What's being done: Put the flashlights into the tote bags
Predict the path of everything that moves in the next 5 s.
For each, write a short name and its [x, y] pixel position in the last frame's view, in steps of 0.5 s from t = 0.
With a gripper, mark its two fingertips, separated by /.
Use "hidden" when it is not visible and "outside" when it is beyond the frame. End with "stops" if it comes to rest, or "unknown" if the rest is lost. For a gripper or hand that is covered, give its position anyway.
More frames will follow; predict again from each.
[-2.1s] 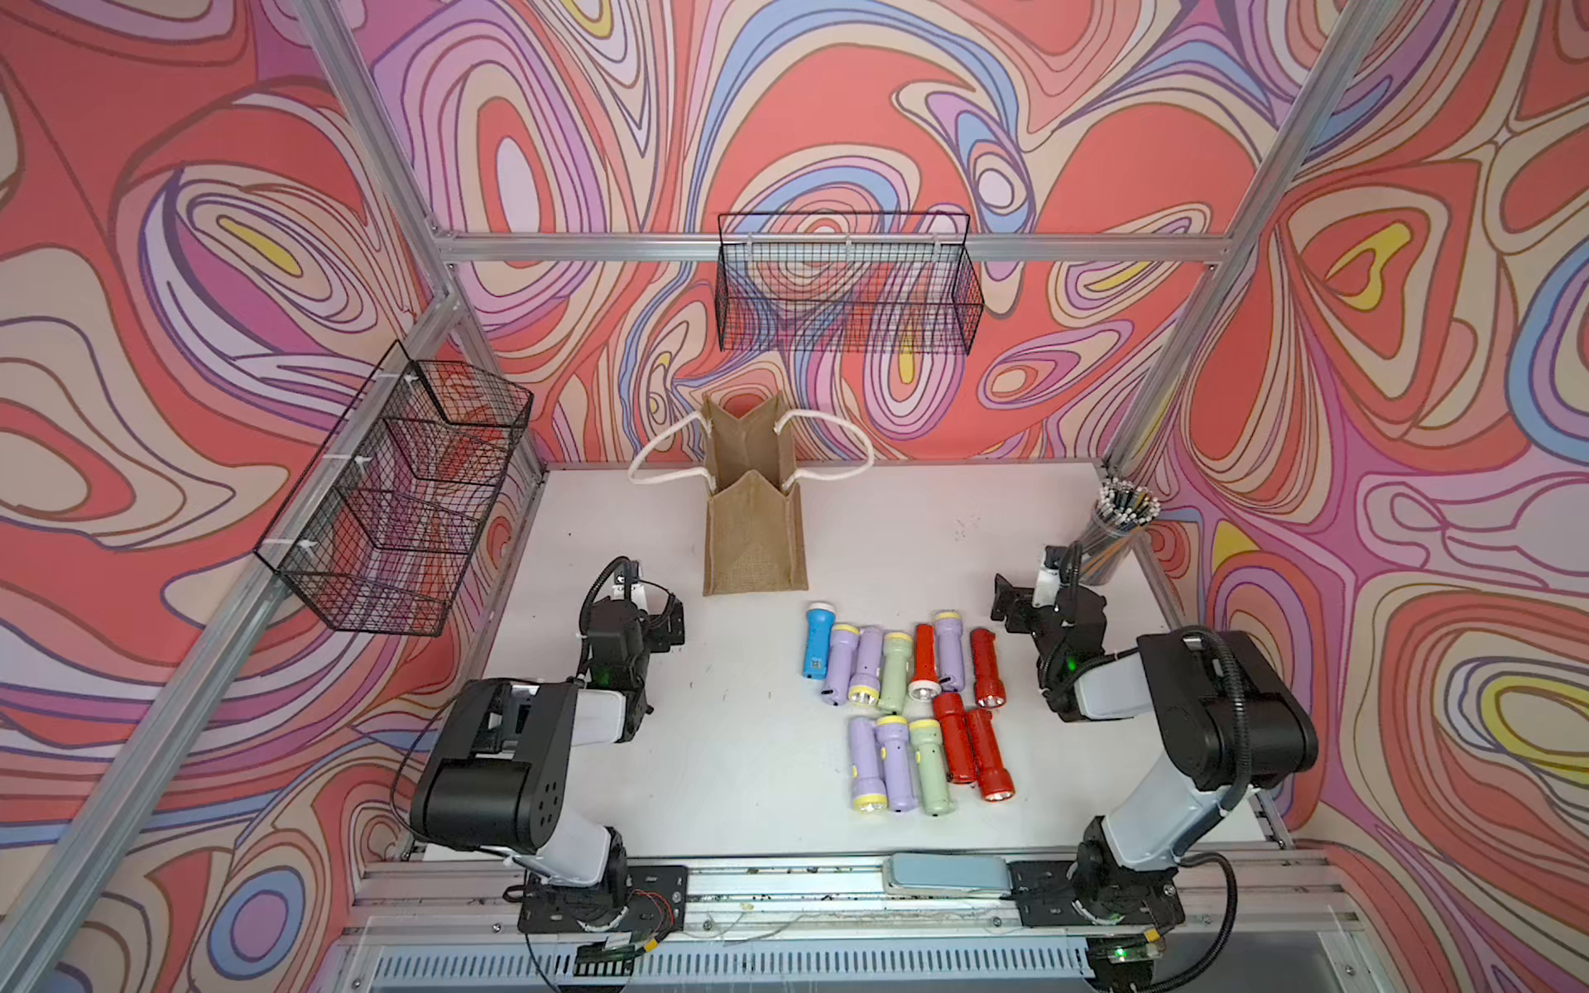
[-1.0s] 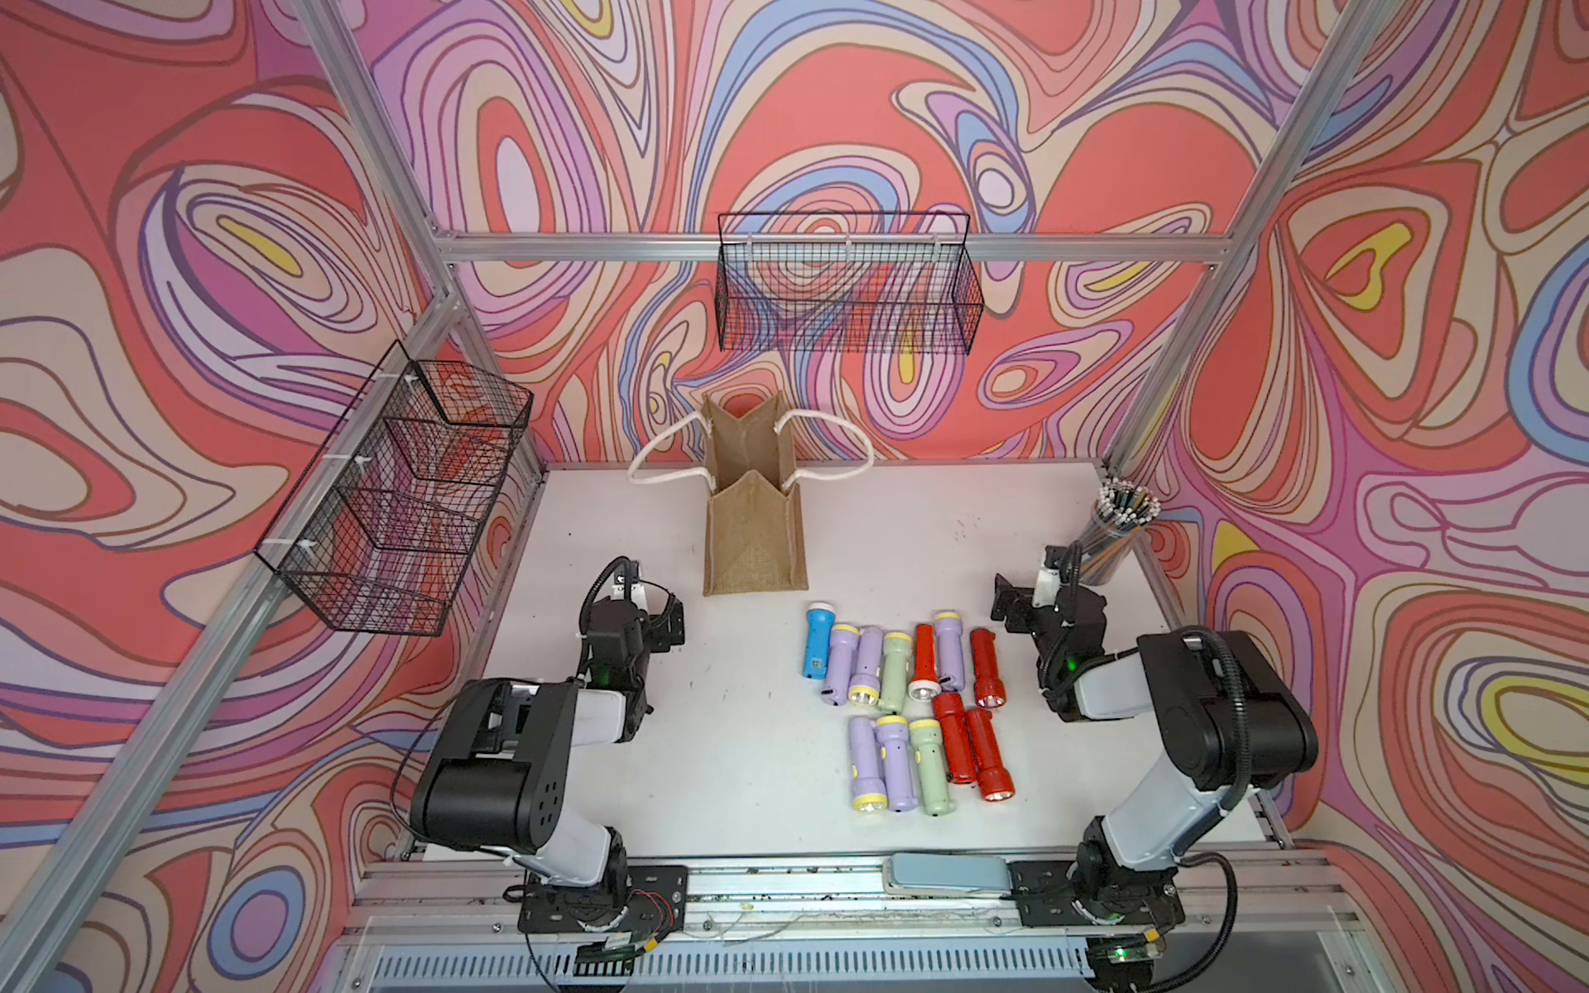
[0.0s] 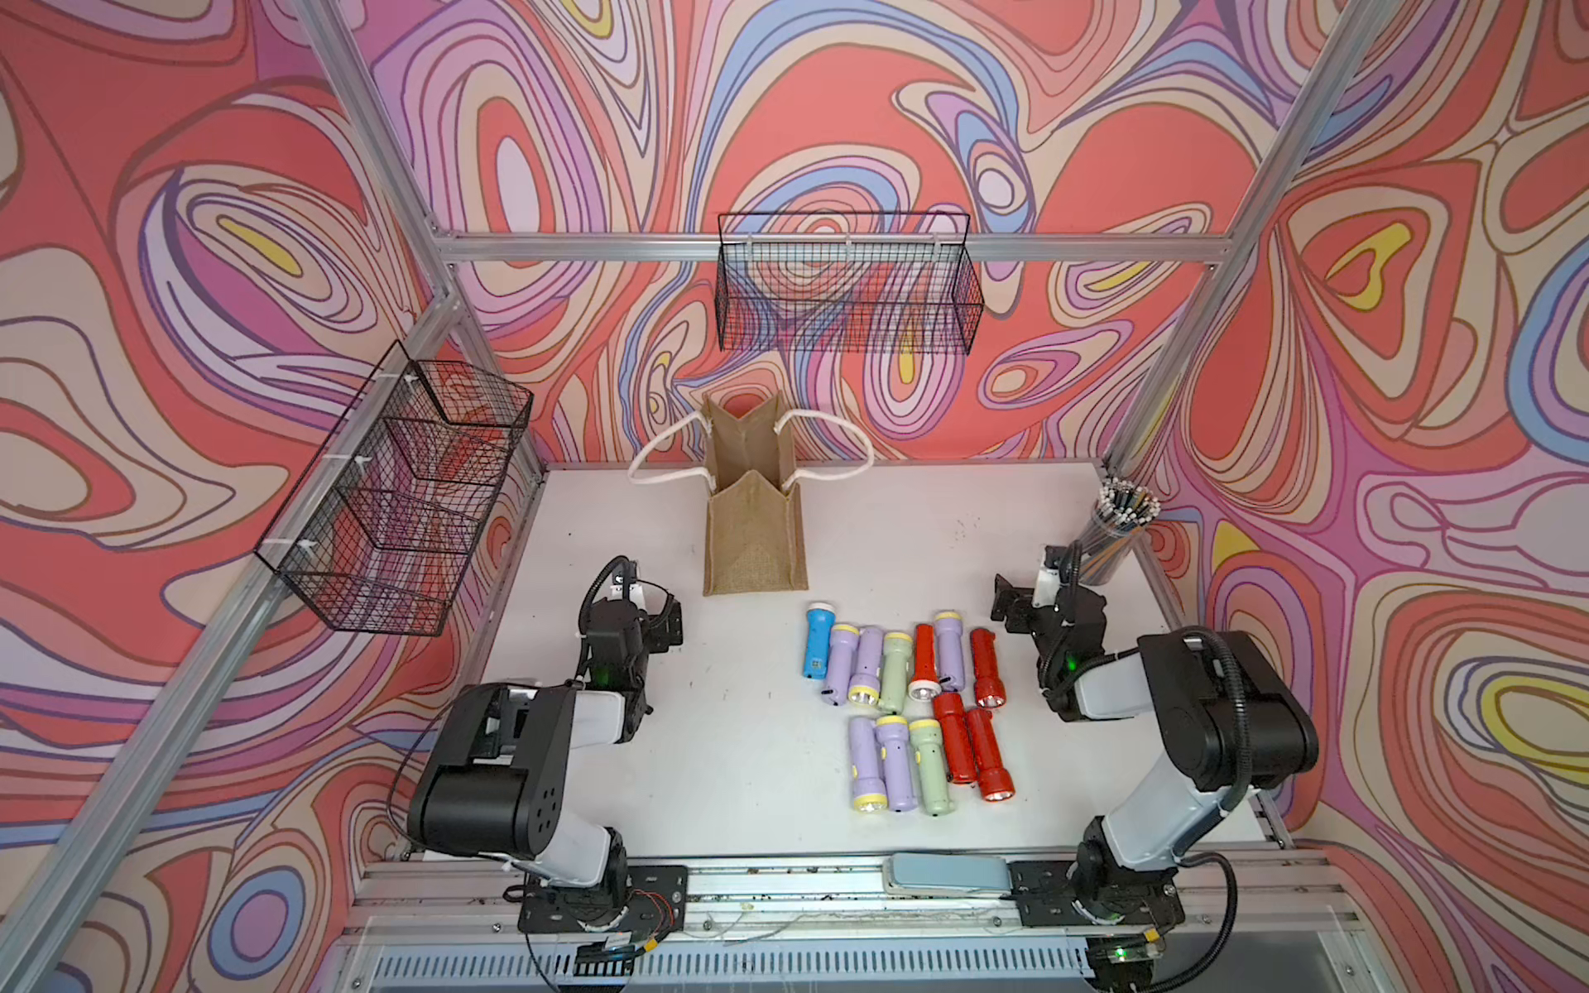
brown tote bag: [752, 499] [752, 499] [752, 499] [752, 499] [752, 500] [740, 537] [727, 601] [723, 656] stops
left gripper: [651, 611]/[678, 611] [618, 520]/[643, 527] [654, 473]/[673, 485] [693, 464]/[711, 470] [713, 473]/[729, 473] [703, 506]/[714, 506] [685, 561]/[695, 561] [675, 620]/[685, 620] stops
right gripper: [996, 596]/[1020, 598] [1019, 517]/[1041, 521] [1013, 517]/[1035, 522] [1007, 547]/[1032, 552] [1004, 577]/[1029, 582] [999, 596]/[1024, 601] [992, 609]/[1017, 614] [982, 619]/[1007, 624] [980, 627]/[1008, 631] [982, 638]/[1009, 640] [970, 651]/[1001, 651]

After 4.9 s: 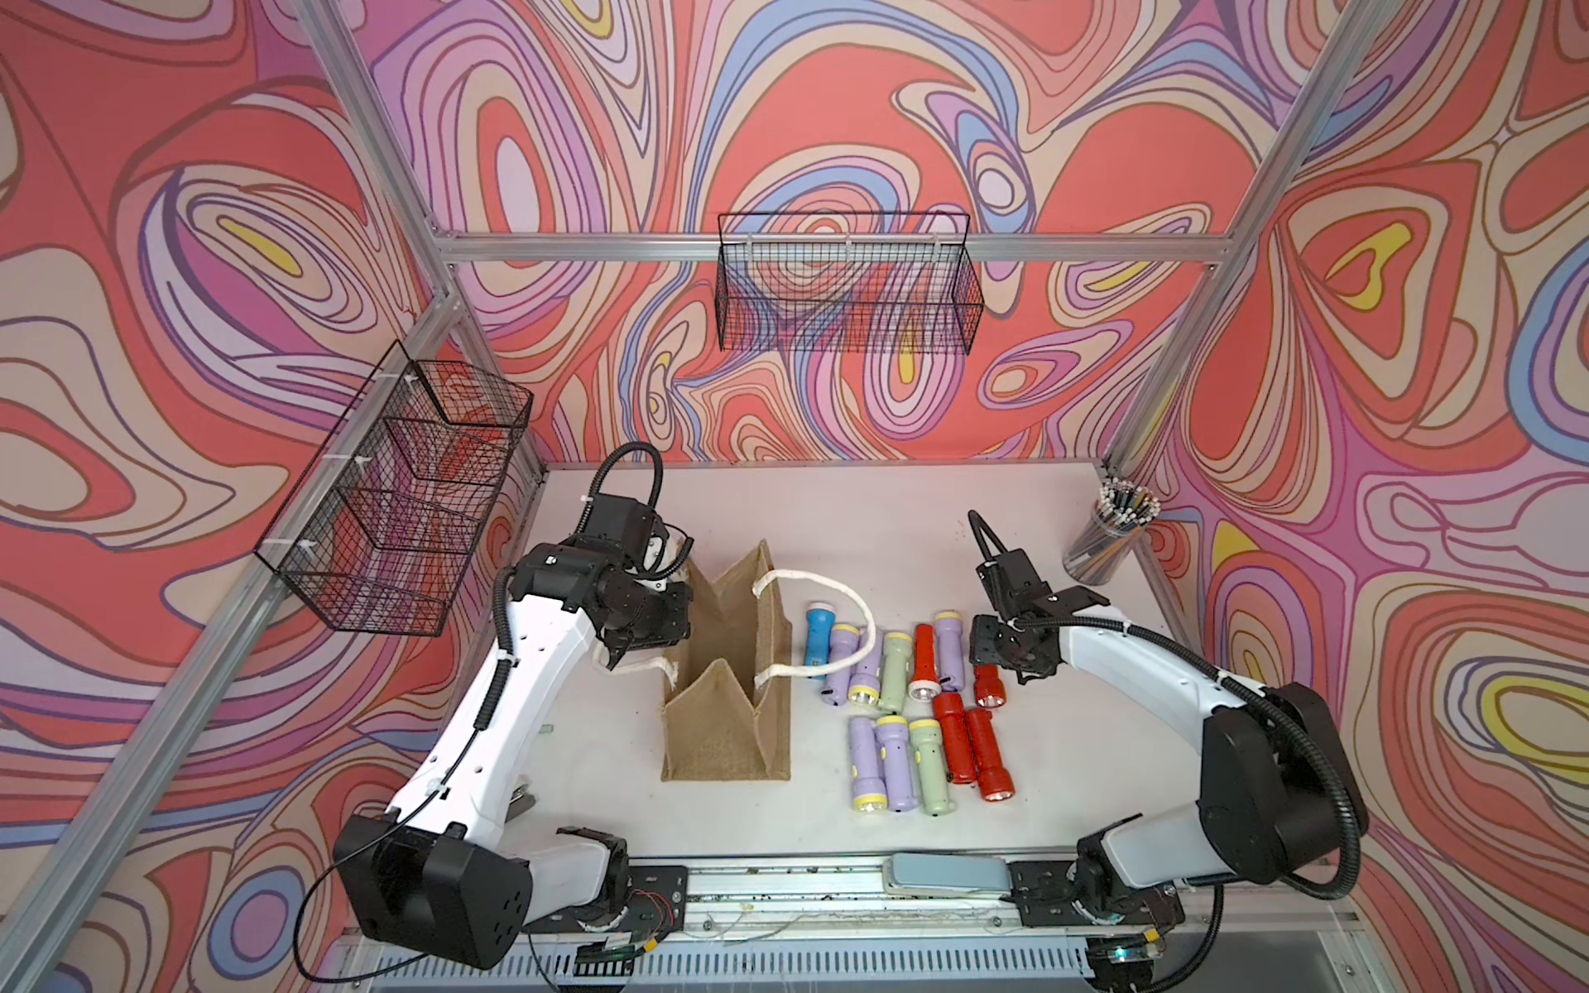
red flashlight: [986, 668] [986, 668] [986, 668] [984, 668] [972, 650] [949, 605] [905, 570] [774, 577] [710, 603] [732, 636] hidden
right gripper: [971, 650]/[1001, 650] [966, 658]/[1001, 655] [967, 658]/[999, 655] [968, 658]/[997, 655] [959, 639]/[984, 637] [937, 593]/[962, 592] [893, 559]/[917, 558] [763, 576]/[786, 566] [700, 609]/[722, 594] [725, 649]/[745, 635] [733, 664]/[753, 651]

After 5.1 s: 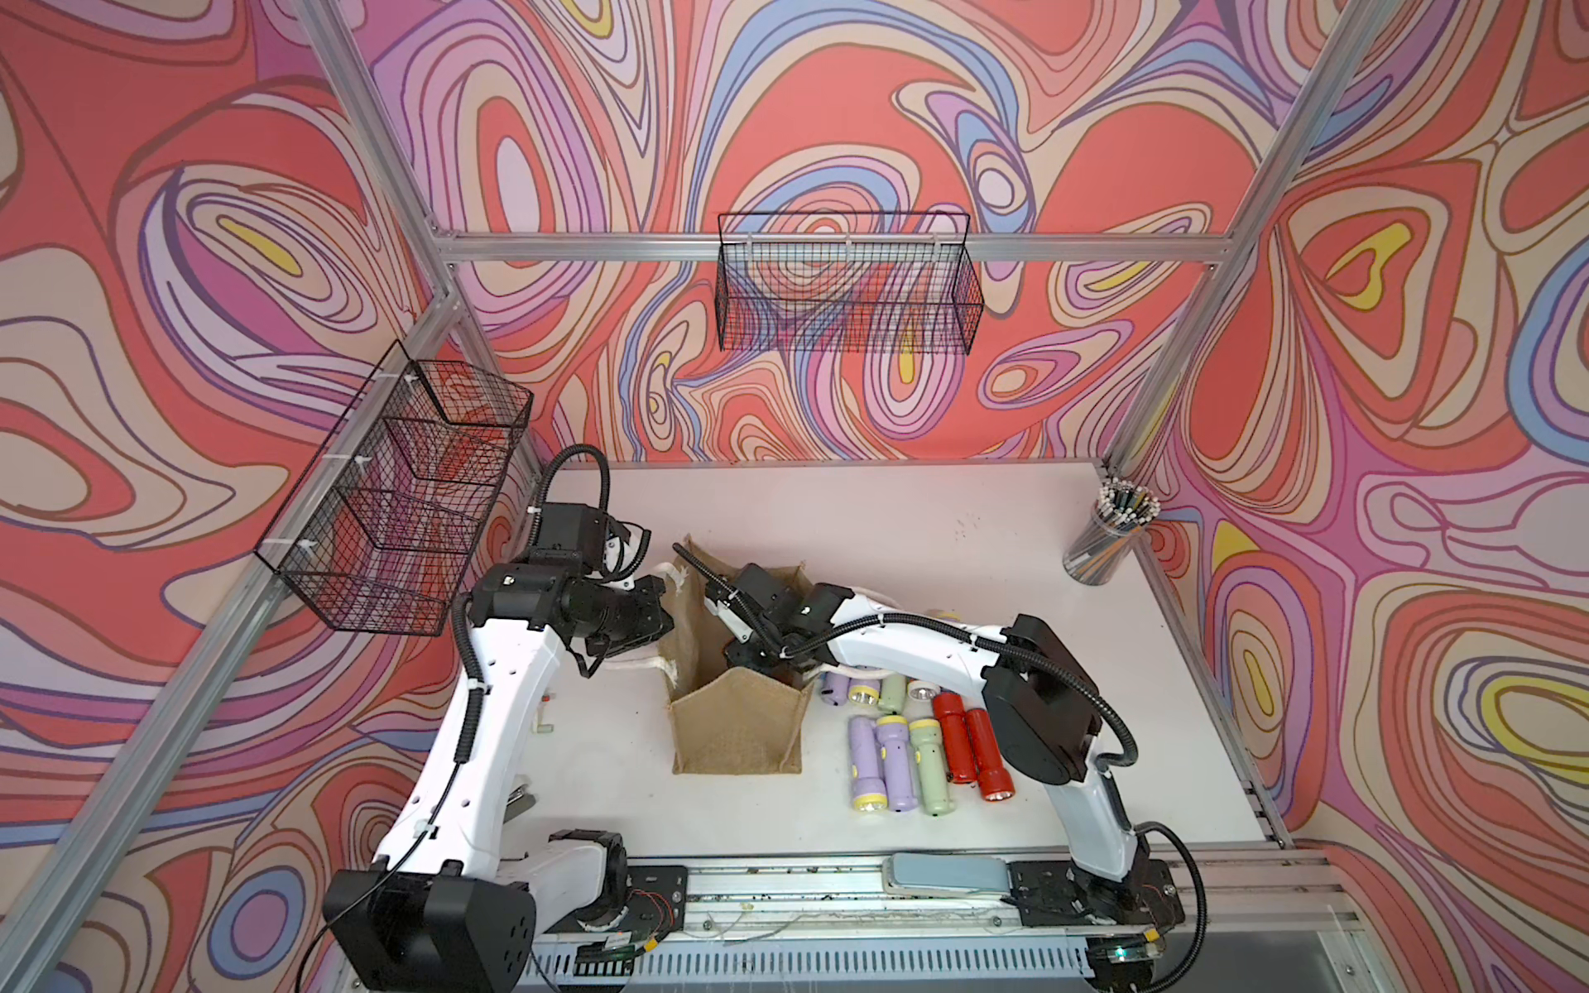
brown tote bag: [737, 665] [739, 660] [738, 656] [735, 653] [725, 650] [709, 638] stops
red flashlight: hidden hidden hidden [760, 670] [745, 663] [725, 654] [725, 650] hidden hidden hidden hidden
right gripper: [735, 668]/[755, 655] [739, 674]/[761, 663] [728, 661]/[753, 651] [710, 641]/[739, 631] [748, 609]/[775, 601] [826, 611]/[853, 611] [862, 643]/[890, 644] [827, 670]/[857, 673] [801, 668]/[831, 671] stops

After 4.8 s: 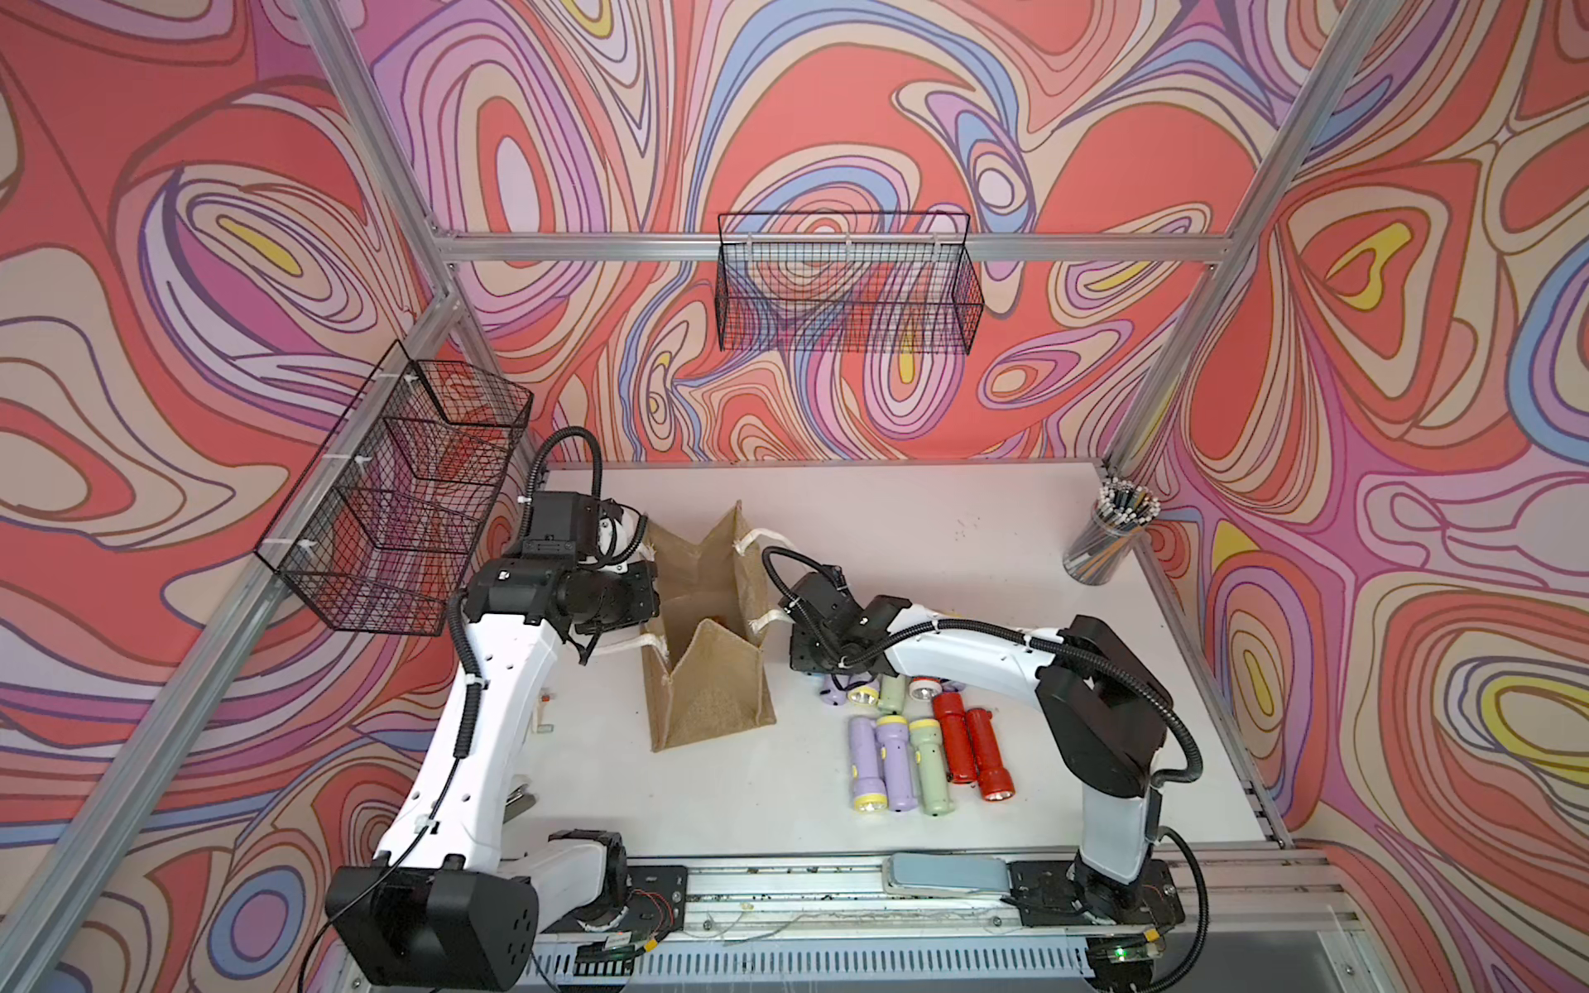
brown tote bag: [708, 631] [708, 631] [706, 631] [705, 631] [705, 631] [708, 629] [723, 627] [743, 626] [753, 632] stops
blue flashlight: hidden hidden hidden hidden hidden hidden hidden hidden [847, 474] [769, 508] [718, 550]
left gripper: [653, 598]/[660, 606] [653, 598]/[660, 606] [653, 598]/[660, 606] [653, 598]/[660, 606] [653, 598]/[660, 606] [661, 595]/[667, 602] [680, 589]/[684, 596] [704, 586]/[706, 593] [707, 593]/[709, 601] stops
right gripper: [794, 658]/[827, 660] [794, 658]/[827, 660] [792, 658]/[825, 660] [794, 658]/[822, 660] [794, 658]/[820, 660] [806, 631]/[831, 634] [834, 600]/[857, 601] [885, 568]/[907, 566] [864, 527]/[888, 524] [760, 540]/[785, 535] [714, 580]/[738, 571]

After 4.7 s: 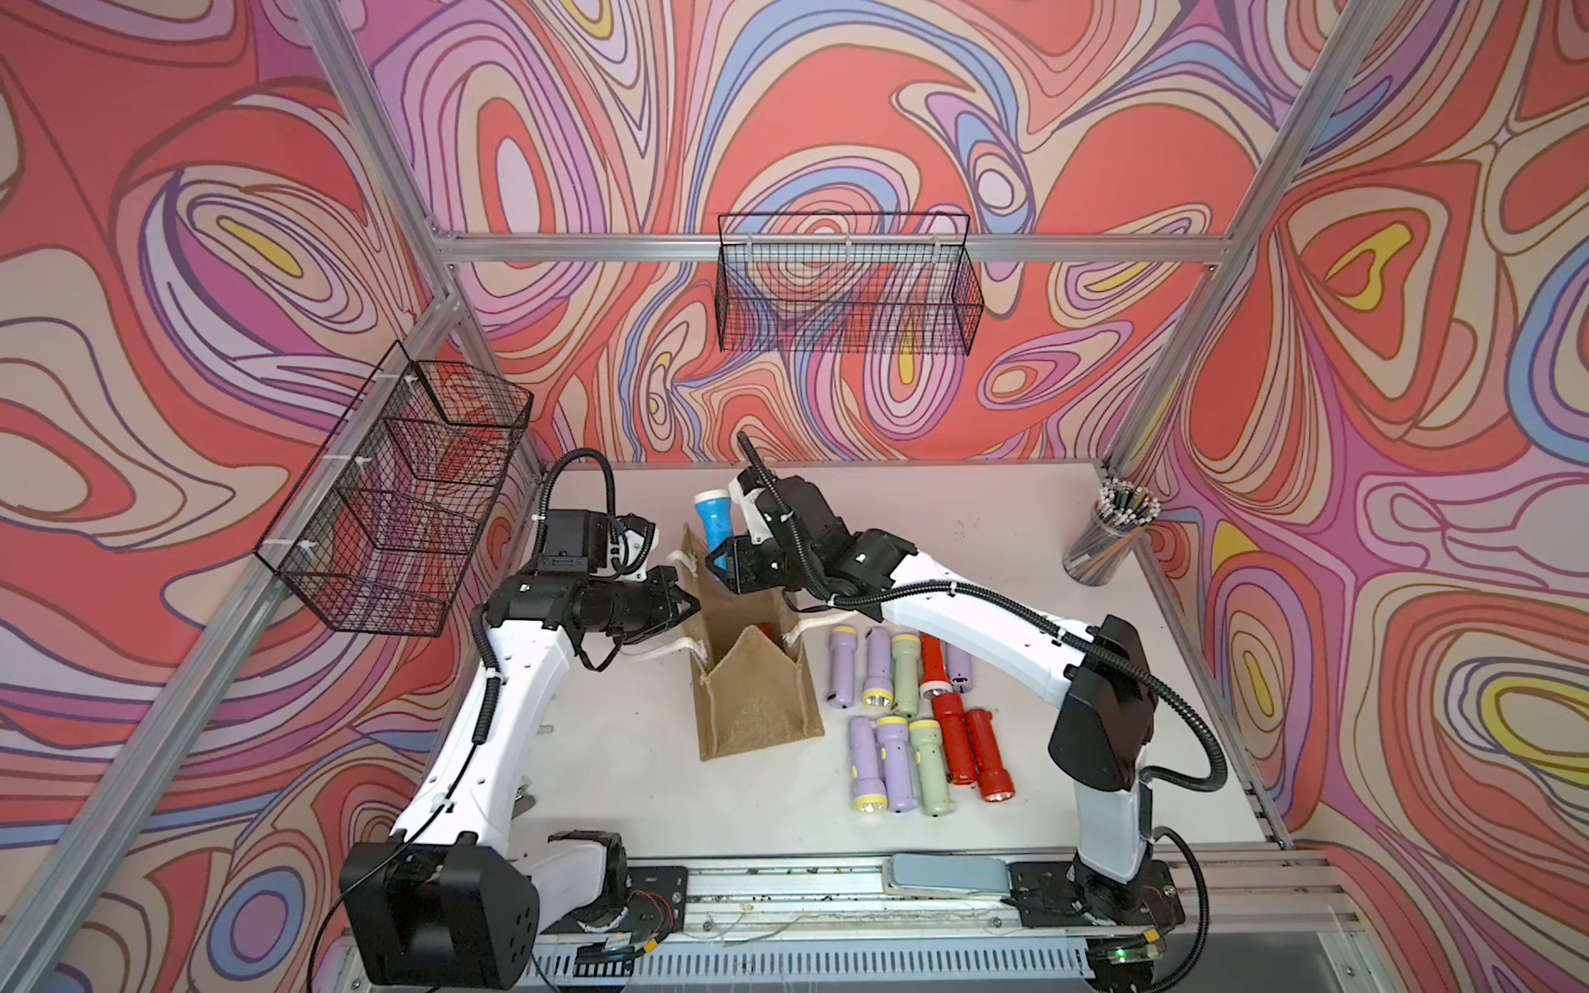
brown tote bag: [752, 640] [752, 642] [756, 643] [767, 643] [762, 643] [774, 643] [782, 653] [782, 655] [779, 654] stops
blue flashlight: [718, 531] [719, 563] [725, 586] [740, 593] [742, 588] [749, 579] [755, 605] [755, 613] hidden hidden [752, 645]
right gripper: [710, 561]/[735, 554] [716, 592]/[739, 583] [724, 615]/[747, 605] [737, 621]/[760, 611] [737, 611]/[760, 603] [743, 598]/[766, 591] [748, 620]/[770, 613] [748, 630]/[773, 622] [742, 635]/[775, 627] [744, 622]/[776, 615] [762, 582]/[792, 577]

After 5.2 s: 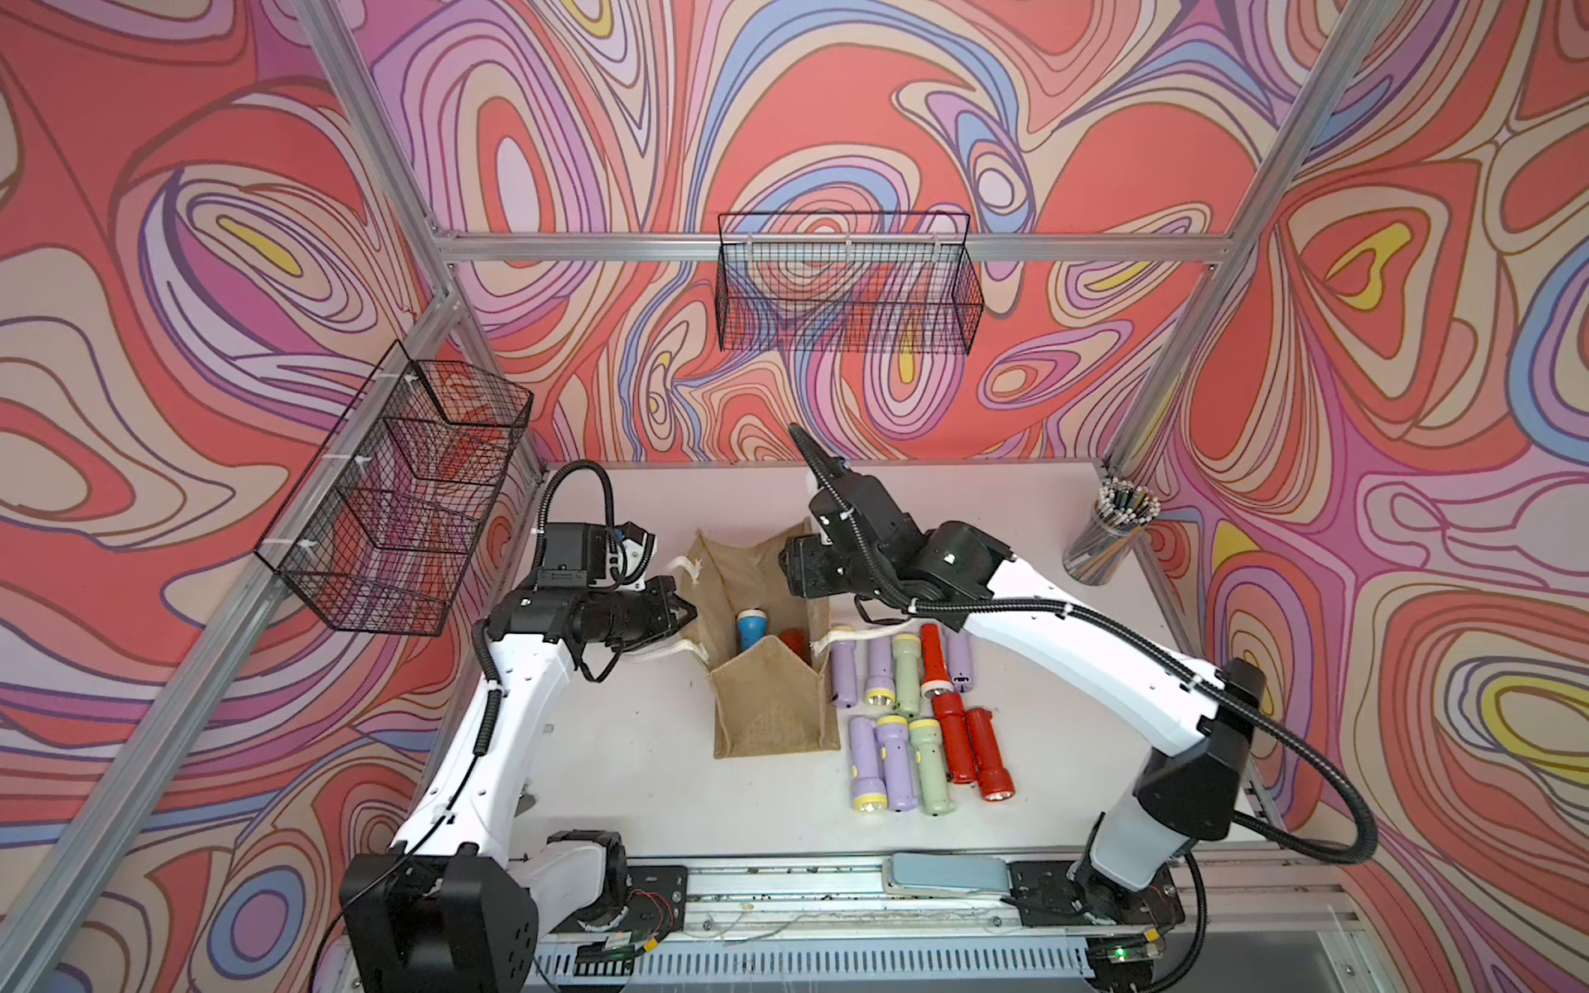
purple flashlight: [844, 665] [842, 665] [842, 665] [842, 665] hidden hidden hidden hidden [857, 623] hidden hidden
right gripper: [782, 568]/[812, 564] [941, 588]/[968, 593] [889, 660]/[919, 665] [838, 668]/[868, 673] [828, 677]/[858, 680] [821, 680]/[853, 683] [821, 679]/[849, 681] [829, 664]/[854, 665] [842, 640]/[866, 640] [902, 595]/[925, 595] [907, 551]/[930, 549]

